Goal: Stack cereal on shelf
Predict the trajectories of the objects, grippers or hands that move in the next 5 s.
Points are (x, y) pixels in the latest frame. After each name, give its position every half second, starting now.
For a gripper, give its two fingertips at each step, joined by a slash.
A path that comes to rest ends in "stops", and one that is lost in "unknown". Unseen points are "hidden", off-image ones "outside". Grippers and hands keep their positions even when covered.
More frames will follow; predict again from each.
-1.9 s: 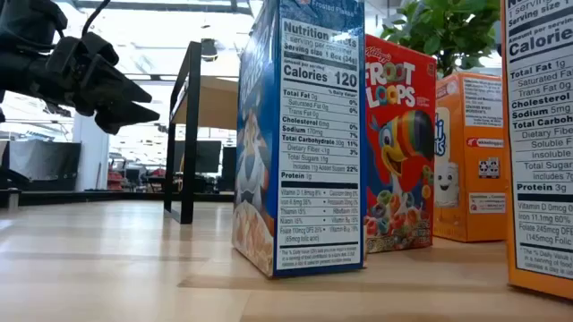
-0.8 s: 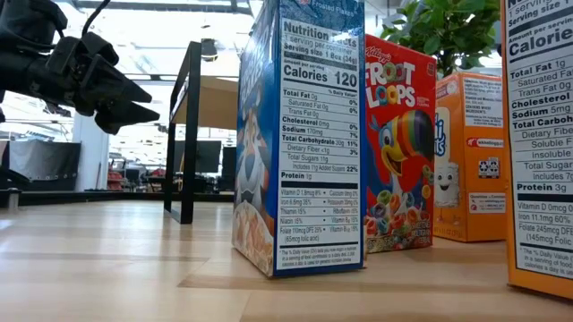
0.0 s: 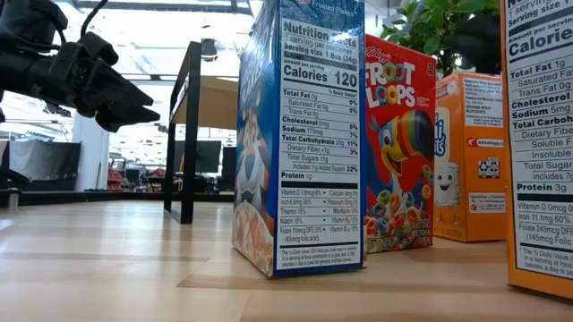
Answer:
robot's left gripper: (157, 116)/(150, 102) (157, 116)/(160, 98) (155, 93)/(156, 70) outside outside outside outside outside outside outside outside
robot's right gripper: (464, 17)/(453, 34) outside/(466, 2) (477, 9)/(472, 21) outside outside (560, 84)/(552, 99) (544, 91)/(546, 105) (528, 82)/(534, 98) (523, 87)/(533, 101) (534, 79)/(546, 101) (533, 81)/(554, 99)

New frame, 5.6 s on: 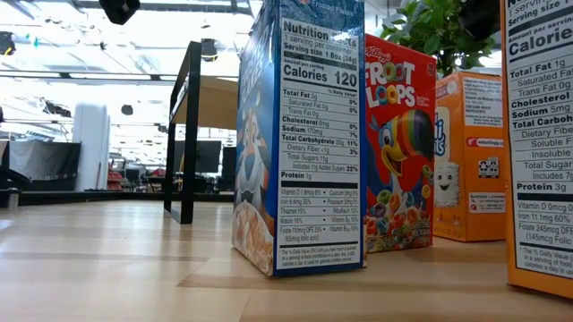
purple Raisin Bran box: hidden hidden hidden hidden hidden hidden (236, 48) (238, 55) (230, 65) stops
robot's left gripper: outside outside outside outside outside outside outside (158, 3)/outside (158, 3)/outside (157, 5)/outside (154, 16)/outside
robot's right gripper: (550, 106)/(566, 120) (563, 115)/(571, 124) (546, 95)/(549, 104) (493, 29)/(493, 41) outside (283, 2)/(278, 5) (254, 26)/(248, 23) (255, 35)/(245, 29) (244, 28)/(237, 20) (289, 2)/(293, 3) (422, 7)/(437, 22)

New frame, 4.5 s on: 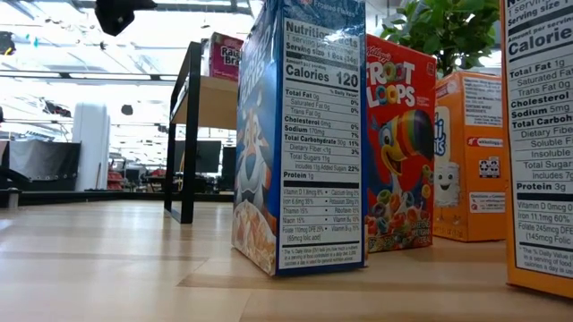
robot's left gripper: (157, 5)/outside (154, 16)/outside (153, 17)/outside (155, 21)/outside (154, 22)/outside stops
robot's right gripper: (289, 2)/(293, 3) (422, 7)/(437, 22) outside outside outside outside outside outside outside outside outside

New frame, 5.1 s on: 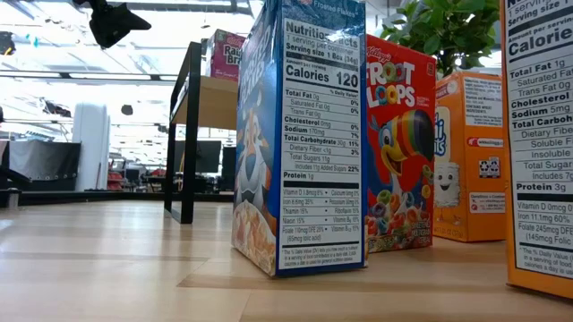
purple Raisin Bran box: hidden hidden hidden hidden hidden (269, 47) (261, 45) (248, 45) (244, 49) stops
robot's right gripper: outside (516, 1)/(521, 16) outside outside (281, 20)/(271, 20) (279, 16)/(266, 16) (267, 13)/(256, 8) (264, 10)/(252, 5) outside outside outside

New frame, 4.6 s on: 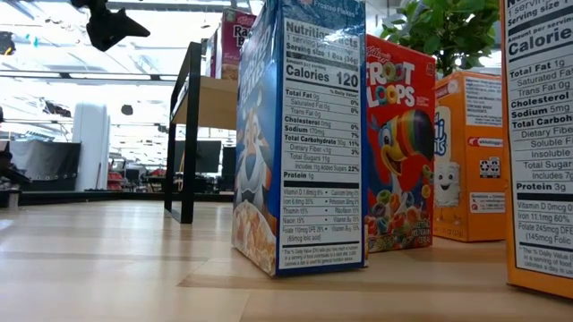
orange Mini-Wheats box: (555, 139) (555, 139) (555, 139) (555, 139) (555, 139) (555, 139) (555, 139) (555, 139) (543, 139) (483, 139) (394, 143)

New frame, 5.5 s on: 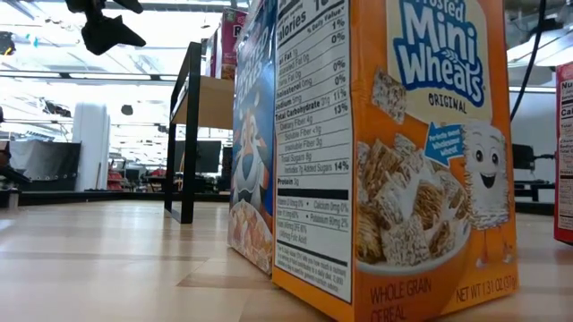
purple Raisin Bran box: (279, 20) (273, 28) (263, 30) (258, 29) stops
robot's left gripper: (146, 43)/(143, 13) (147, 45)/(145, 15) (147, 45)/(145, 15) (147, 45)/(145, 15) (144, 48)/(142, 18) (142, 50)/(139, 21) (142, 52)/(142, 24) stops
robot's right gripper: outside outside outside outside outside outside/(512, 5) outside outside outside outside outside

